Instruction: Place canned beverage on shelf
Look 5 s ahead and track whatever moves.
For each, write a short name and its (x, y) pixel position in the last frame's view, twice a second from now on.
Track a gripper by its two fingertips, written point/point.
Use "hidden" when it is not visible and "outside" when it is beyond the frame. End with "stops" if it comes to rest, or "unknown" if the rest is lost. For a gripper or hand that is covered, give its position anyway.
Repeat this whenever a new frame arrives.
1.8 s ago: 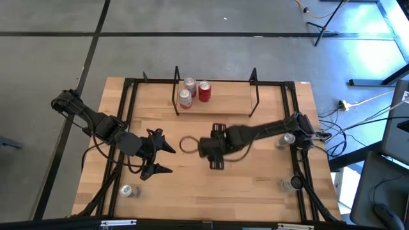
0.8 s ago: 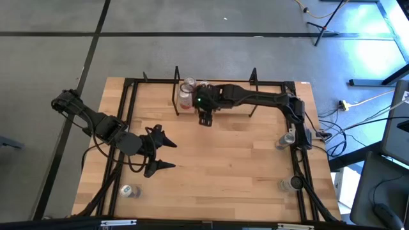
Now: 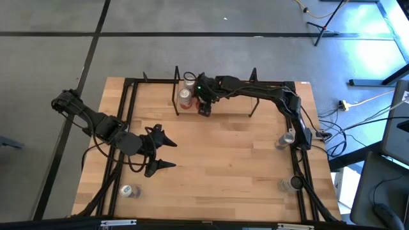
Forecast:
robot's right gripper: (201, 105)/(204, 96) (200, 105)/(204, 93) (200, 102)/(204, 89) (208, 107)/(212, 93) (227, 115)/(232, 99) (255, 124)/(262, 111) (271, 141)/(279, 129) (280, 141)/(290, 131) (280, 140)/(290, 130) (281, 145)/(291, 135) (281, 144)/(285, 138)

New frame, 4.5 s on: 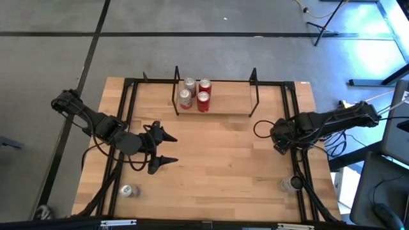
slim silver can: hidden hidden (257, 137) (240, 124) (231, 106) (225, 98) (223, 94) (223, 93) (219, 92) stops
robot's left gripper: (178, 141)/(178, 159) (178, 142)/(178, 159) (178, 141)/(178, 159) (180, 142)/(180, 160) (180, 140)/(180, 158) (180, 136)/(181, 154) stops
robot's right gripper: (281, 145)/(291, 135) (281, 144)/(285, 138) (263, 138)/(267, 131) (247, 125)/(249, 116) (236, 106)/(239, 97) (227, 97)/(230, 90) (224, 96)/(227, 87) (222, 95)/(225, 85) (218, 92)/(221, 86) (216, 89)/(219, 82) (219, 89)/(224, 77)

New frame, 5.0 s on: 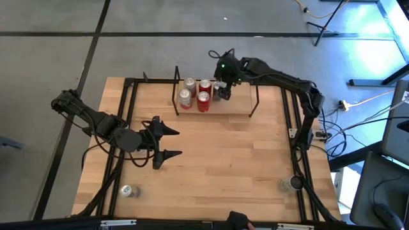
slim silver can: (130, 191) (130, 191) (130, 191) (130, 191) (135, 191) (146, 189) (157, 188) (179, 172) (202, 156) (216, 147) (217, 147)
robot's left gripper: (180, 134)/(182, 152) (177, 143)/(178, 159) (140, 167)/(147, 178) (119, 181)/(125, 195) (122, 184)/(128, 199) (127, 185)/(132, 197) (152, 182)/(154, 191) (190, 153)/(192, 162) (210, 141)/(211, 149) (212, 142)/(212, 151) (213, 141)/(213, 154)
robot's right gripper: (219, 89)/(224, 77) (213, 114)/(215, 99) (218, 163)/(218, 146) (223, 173)/(225, 157) (222, 172)/(224, 155) (223, 172)/(225, 156) (236, 168)/(238, 151) (250, 158)/(252, 143) (253, 150)/(256, 136) (248, 151)/(251, 137) (246, 151)/(248, 138)

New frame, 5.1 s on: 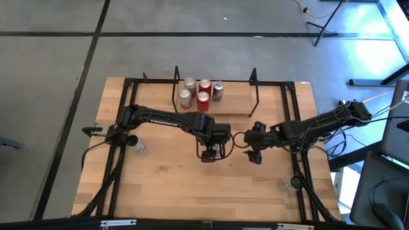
slim silver can: (217, 148) (217, 148) (217, 148) (217, 146) (217, 137) (218, 118) (219, 101) stops
robot's left gripper: (212, 141)/(213, 154) (199, 147)/(199, 161) (189, 152)/(192, 167) (186, 151)/(189, 166) (184, 147)/(187, 162) (179, 139)/(184, 153) (179, 137)/(184, 152) (179, 136)/(185, 151) (179, 137)/(184, 152) (167, 131)/(174, 144) (142, 130)/(150, 140)
robot's right gripper: (244, 152)/(246, 138) (228, 155)/(229, 141) (218, 154)/(218, 140) (214, 153)/(215, 139) (214, 143)/(215, 136) (216, 105)/(220, 99) (215, 102)/(220, 97) (215, 101)/(220, 96) (215, 101)/(223, 93) (234, 108)/(239, 97) (240, 114)/(245, 104)

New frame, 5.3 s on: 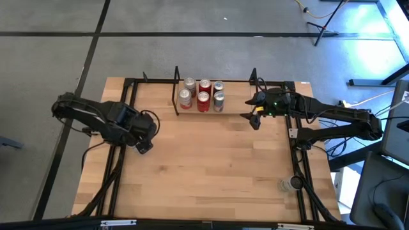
white can with black lid: (136, 144) (136, 144) (136, 144) hidden hidden hidden hidden (208, 146) hidden hidden hidden
robot's left gripper: (138, 134)/(146, 144) (132, 137)/(141, 146) (132, 133)/(144, 144) (123, 140)/(134, 153) (128, 141)/(138, 152) (146, 145)/(152, 151) (193, 141)/(196, 150) (199, 140)/(202, 150) (201, 144)/(205, 153) (203, 143)/(208, 155) (198, 144)/(201, 157)
robot's right gripper: (240, 114)/(245, 103) (240, 112)/(245, 102) (239, 111)/(245, 101) (239, 111)/(245, 101) (239, 111)/(245, 101) (242, 126)/(244, 115) (243, 139)/(245, 126) (246, 143)/(248, 130) (246, 143)/(248, 130) (246, 143)/(248, 130) (241, 143)/(244, 130)

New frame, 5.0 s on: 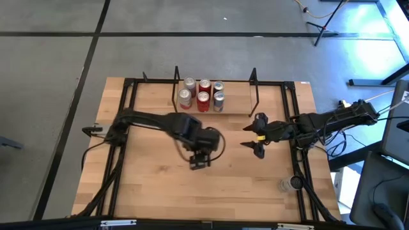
white can with black lid: hidden (206, 153) (206, 153) (206, 151) (218, 133) (235, 102) (235, 91) (233, 91) (234, 92) stops
robot's left gripper: (198, 144)/(201, 157) (175, 146)/(176, 161) (160, 154)/(161, 168) (160, 155)/(161, 169) (159, 156)/(159, 170) (166, 141)/(168, 155) (168, 132)/(172, 145) (168, 132)/(172, 145) (168, 134)/(172, 146) stops
robot's right gripper: (241, 143)/(244, 130) (216, 152)/(217, 139) (203, 155)/(205, 142) (199, 155)/(202, 144) (208, 135)/(211, 127) (231, 97)/(237, 90) (229, 84)/(235, 79) (226, 86)/(231, 81) (225, 88)/(232, 80) (236, 88)/(243, 78) (252, 136)/(259, 127)

